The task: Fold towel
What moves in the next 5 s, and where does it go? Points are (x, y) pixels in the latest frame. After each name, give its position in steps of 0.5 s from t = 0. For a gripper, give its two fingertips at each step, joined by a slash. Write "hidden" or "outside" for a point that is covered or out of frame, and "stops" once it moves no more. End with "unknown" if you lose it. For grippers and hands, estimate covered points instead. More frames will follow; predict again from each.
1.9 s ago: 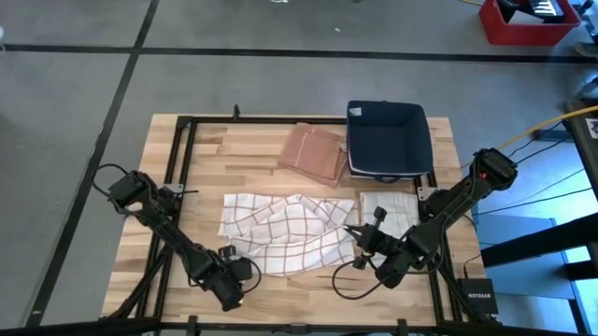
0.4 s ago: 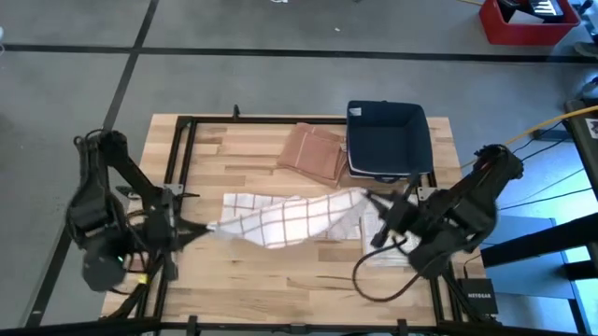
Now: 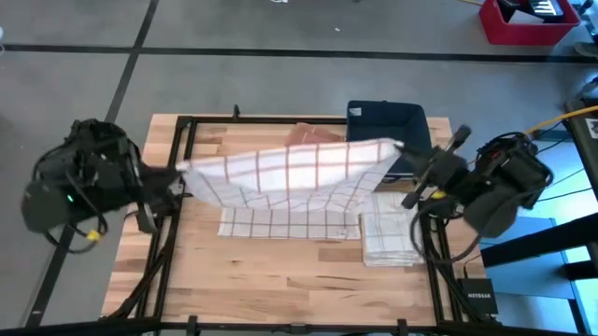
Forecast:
white checkered towel: (292, 186) (291, 161) (276, 146) (276, 194) (277, 234) (283, 229) (272, 203) (268, 176) (270, 148) (271, 119) (273, 168)
robot's left gripper: (187, 170)/(187, 170) (178, 121)/(178, 121) (162, 87)/(162, 87) (188, 160)/(188, 160) (147, 245)/(147, 245) (128, 197)/(128, 197) (95, 166)/(95, 166) (121, 175)/(121, 176) (145, 110)/(145, 110) (133, 65)/(134, 65) (160, 159)/(160, 159)
robot's right gripper: (394, 145)/(395, 144) (406, 97)/(407, 97) (391, 62)/(391, 62) (369, 121)/(369, 120) (394, 195)/(394, 195) (429, 163)/(429, 163) (446, 141)/(446, 140) (437, 135)/(437, 134) (408, 71)/(408, 70) (410, 29)/(410, 29) (409, 107)/(409, 107)

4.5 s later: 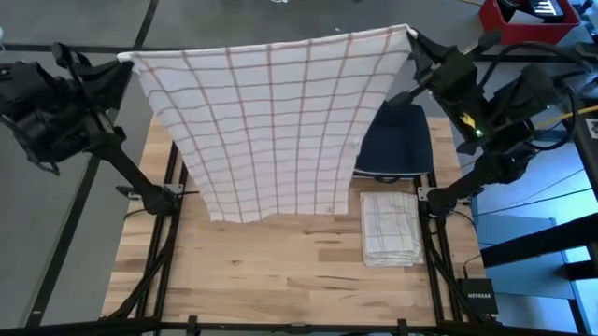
white checkered towel: (271, 119) (273, 168) (275, 216) (274, 239) (271, 225) (268, 211) (264, 206) (259, 208) (254, 210) (254, 205) (259, 205)
robot's left gripper: (133, 65)/(134, 65) (160, 159)/(160, 159) (99, 277)/(99, 277) (97, 228)/(97, 228) (149, 202)/(149, 202) (156, 147)/(156, 147) (174, 143)/(174, 143) (179, 139)/(179, 139) (182, 136)/(182, 136) (187, 143)/(187, 144) (196, 160)/(196, 160)
robot's right gripper: (410, 29)/(410, 29) (409, 107)/(409, 107) (437, 216)/(437, 216) (459, 153)/(459, 152) (387, 141)/(387, 141) (386, 111)/(386, 110) (370, 119)/(371, 119) (337, 133)/(337, 133) (315, 120)/(315, 120) (308, 97)/(309, 97) (319, 89)/(320, 89)

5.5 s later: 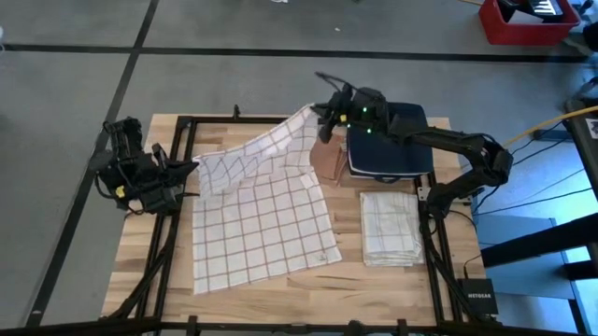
white checkered towel: (260, 211) (262, 223) (263, 231) (263, 231) (262, 232) (262, 233) stops
robot's left gripper: (198, 163)/(198, 164) (196, 188)/(196, 188) (195, 234)/(195, 234) (201, 262)/(201, 262) (194, 270)/(194, 270) (178, 269)/(178, 269) (179, 277)/(179, 277) (186, 281)/(188, 287) (227, 251)/(228, 259) (245, 190)/(251, 196) (237, 189)/(243, 195)
robot's right gripper: (312, 104)/(312, 104) (304, 158)/(304, 157) (311, 206)/(311, 205) (320, 239)/(320, 238) (323, 244)/(323, 244) (318, 245)/(318, 244) (323, 252)/(323, 252) (334, 260)/(333, 249) (319, 256)/(319, 244) (316, 258)/(316, 247) (347, 296)/(344, 285)

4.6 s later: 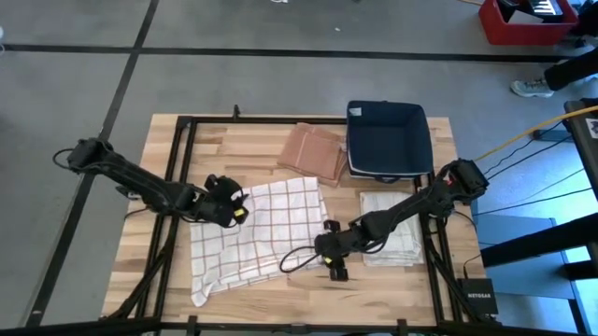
robot's left gripper: (243, 189)/(249, 195) (238, 189)/(244, 195) (241, 190)/(246, 196) (241, 191)/(247, 197) (262, 235)/(262, 245) (241, 289)/(241, 300) (215, 291)/(219, 301) (210, 291)/(213, 300) (202, 302)/(205, 312) (199, 295)/(203, 304) (199, 296)/(200, 297)
robot's right gripper: (319, 263)/(318, 252) (346, 292)/(343, 280) (328, 244)/(330, 234) (333, 251)/(335, 240) (332, 262)/(332, 250) (330, 276)/(328, 264) (327, 275)/(326, 263) (330, 290)/(326, 279) (329, 288)/(326, 279) (328, 286)/(326, 280) (327, 283)/(327, 281)

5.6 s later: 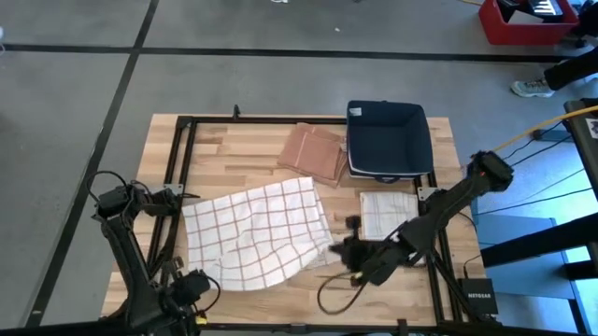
white checkered towel: (258, 236) (259, 236) (274, 249) (278, 257) (278, 258) (278, 259) (278, 259) (278, 259) (278, 259) (279, 254) (279, 245)
robot's left gripper: (198, 285)/(199, 285) (206, 291)/(206, 291) (212, 299)/(212, 300) (208, 291)/(209, 296) (210, 294)/(212, 301) (220, 295)/(222, 302) (226, 295)/(227, 303) (224, 288)/(225, 295) (227, 285)/(227, 286) (228, 248)/(228, 248) (229, 200)/(229, 200)
robot's right gripper: (329, 250)/(329, 250) (338, 229)/(338, 229) (360, 264)/(360, 263) (355, 266)/(355, 265) (355, 266)/(355, 265) (354, 266)/(354, 265) (351, 263)/(351, 262) (351, 262)/(351, 261) (351, 262)/(351, 261) (351, 227)/(351, 226) (355, 160)/(356, 159)

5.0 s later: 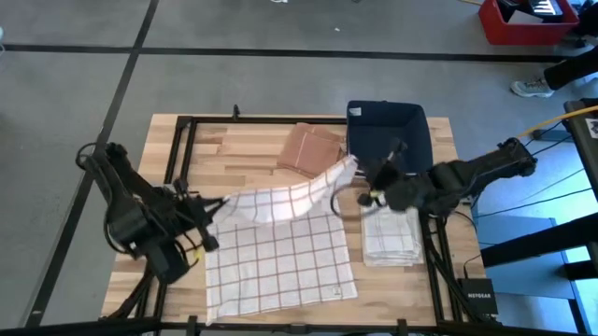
white checkered towel: (279, 245) (275, 231) (270, 217) (270, 218) (274, 230) (277, 242) (277, 247) (275, 251) (274, 256) (272, 262) (272, 263)
robot's left gripper: (229, 200)/(229, 200) (213, 162)/(213, 162) (193, 133)/(193, 134) (186, 127)/(186, 127) (193, 140)/(193, 140) (210, 185)/(210, 185) (206, 232)/(206, 232) (201, 261)/(201, 261) (201, 284)/(201, 284) (202, 301)/(202, 301) (203, 305)/(203, 305)
robot's right gripper: (355, 160)/(356, 159) (343, 133)/(343, 132) (333, 110)/(333, 109) (337, 96)/(337, 95) (333, 113)/(333, 113) (342, 161)/(342, 161) (345, 199)/(345, 199) (348, 233)/(348, 233) (349, 260)/(349, 259) (351, 270)/(351, 270) (355, 273)/(355, 272)

